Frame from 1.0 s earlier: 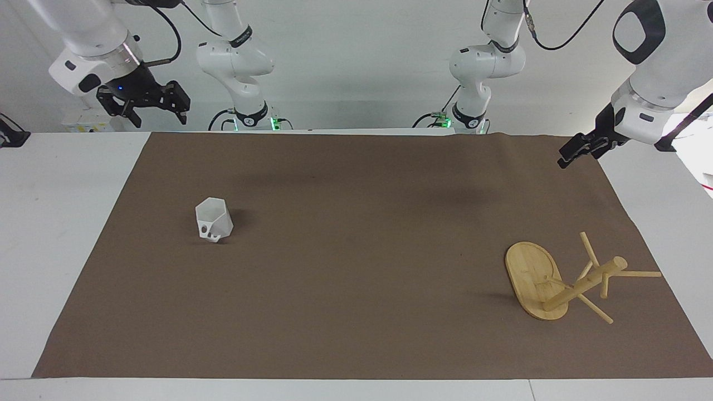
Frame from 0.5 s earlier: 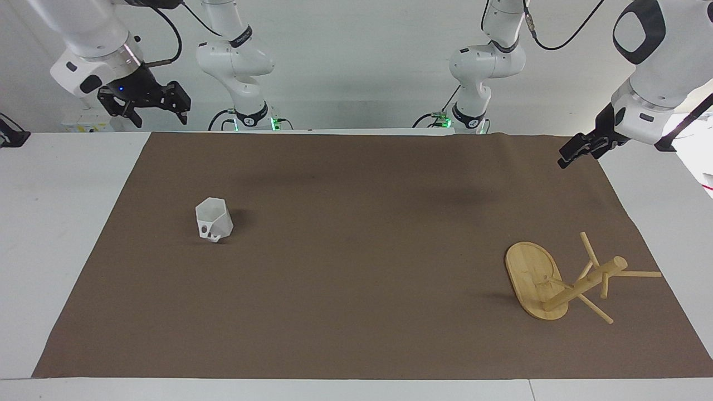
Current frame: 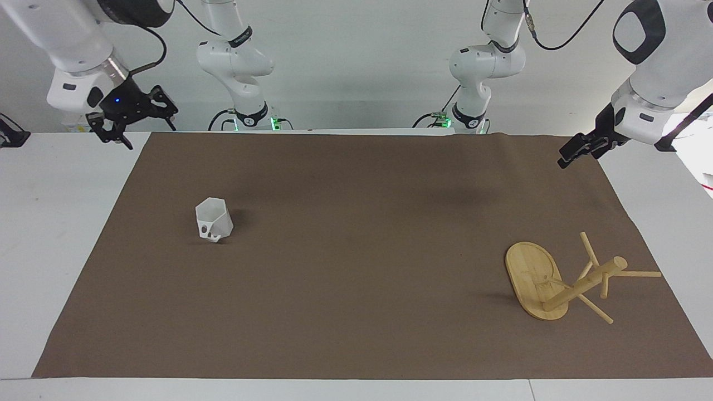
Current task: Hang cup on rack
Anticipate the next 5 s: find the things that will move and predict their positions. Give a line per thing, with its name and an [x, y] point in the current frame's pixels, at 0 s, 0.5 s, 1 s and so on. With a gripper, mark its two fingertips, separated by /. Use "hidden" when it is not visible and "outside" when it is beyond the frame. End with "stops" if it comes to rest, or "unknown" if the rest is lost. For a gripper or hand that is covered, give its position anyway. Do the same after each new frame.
white faceted cup: [214, 219] [214, 219] [214, 219] [214, 219] [214, 219] [214, 219] [218, 218] [256, 214] [338, 211] [372, 210] [374, 212]
robot's left gripper: [564, 164]/[596, 155] [564, 164]/[596, 155] [564, 164]/[595, 155] [561, 164]/[593, 155] [559, 164]/[591, 156] [557, 164]/[589, 156] [557, 164]/[589, 156] [550, 174]/[581, 164] [461, 164]/[495, 157] [396, 175]/[429, 165] [379, 202]/[410, 190]
robot's right gripper: [131, 146]/[171, 129] [127, 204]/[146, 173] [173, 220]/[184, 191] [198, 234]/[206, 207] [206, 232]/[213, 205] [214, 233]/[220, 206] [224, 230]/[228, 208] [261, 227]/[262, 202] [349, 229]/[351, 202] [375, 226]/[379, 199] [379, 226]/[383, 200]

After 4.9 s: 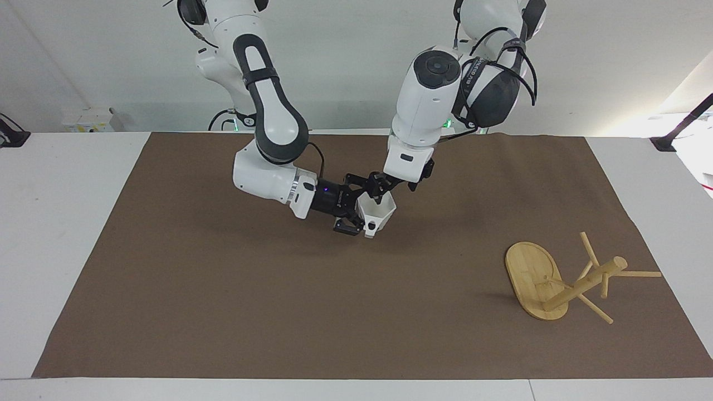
white faceted cup: [374, 212] [374, 212] [374, 214] [393, 227] [449, 261] [457, 264] [494, 261] [526, 270] [539, 275] [546, 286] [548, 290]
robot's left gripper: [380, 202]/[411, 189] [381, 204]/[392, 200] [386, 204]/[388, 203] [403, 214]/[405, 213] [455, 245]/[457, 244] [461, 250]/[462, 250] [495, 247]/[495, 247] [517, 258]/[517, 257] [532, 262]/[531, 261] [533, 264]/[530, 258] [531, 227]/[534, 211]
robot's right gripper: [379, 226]/[383, 200] [379, 227]/[383, 200] [377, 228]/[382, 201] [336, 225]/[341, 193] [231, 229]/[239, 198] [161, 210]/[182, 179] [117, 158]/[156, 136] [124, 130]/[167, 121] [130, 128]/[174, 123] stops

